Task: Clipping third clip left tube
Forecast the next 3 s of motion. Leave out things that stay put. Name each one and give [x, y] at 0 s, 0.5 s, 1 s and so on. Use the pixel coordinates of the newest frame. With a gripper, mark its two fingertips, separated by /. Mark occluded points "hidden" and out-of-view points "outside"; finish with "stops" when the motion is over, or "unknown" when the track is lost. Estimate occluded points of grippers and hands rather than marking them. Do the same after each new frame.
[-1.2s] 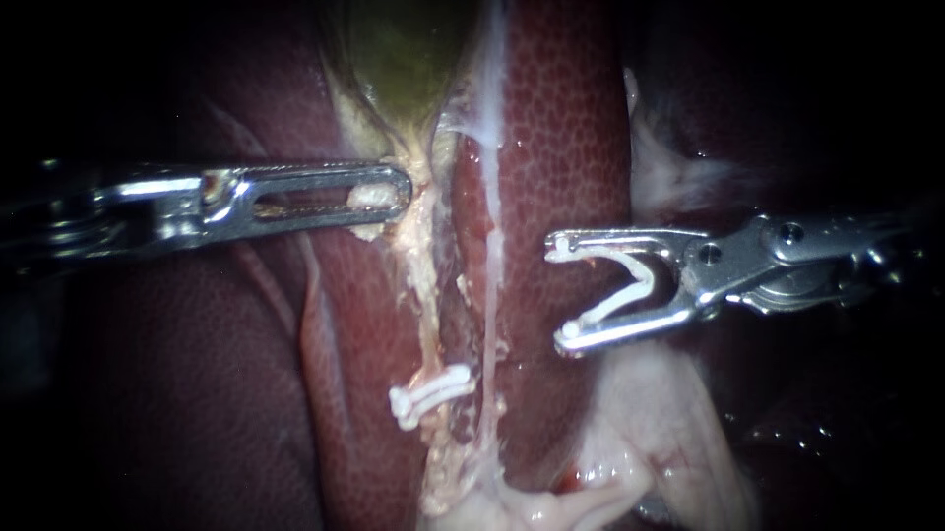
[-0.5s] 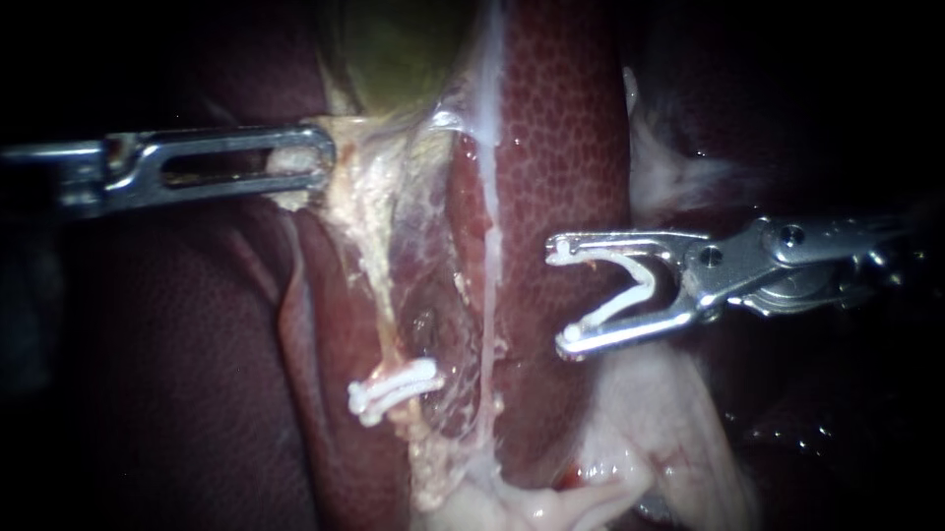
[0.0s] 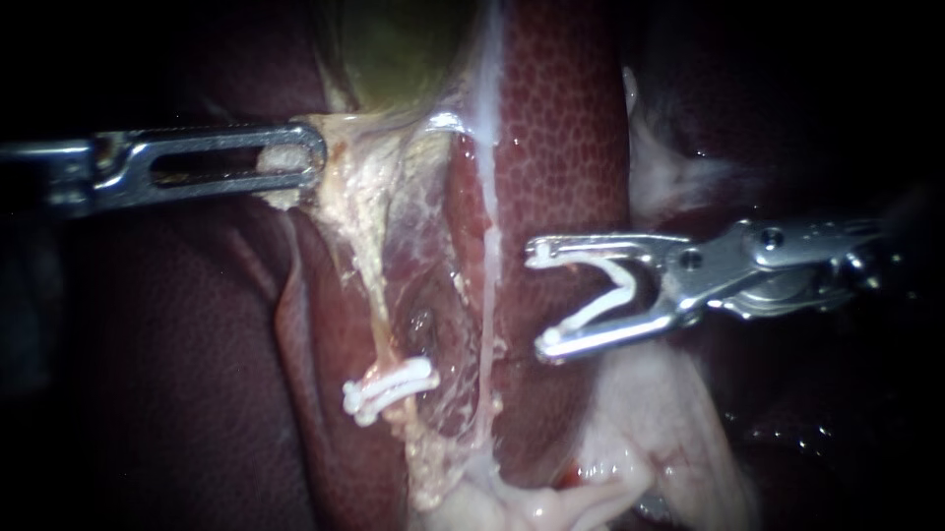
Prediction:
white open surgical clip: [586, 289] [474, 310] [412, 320] [386, 332] [370, 328] [357, 323] [347, 317]
yellowish duct tube: [374, 282] [372, 284] [365, 289] [355, 290] stops
pair of closed white clips: [390, 388] [390, 391] [384, 394] [373, 394] stops
right gripper: [527, 251]/[537, 353] [423, 271]/[426, 363] [369, 280]/[363, 370] [340, 294]/[339, 383] [320, 295]/[325, 379] [303, 294]/[314, 372] [294, 290]/[305, 362]

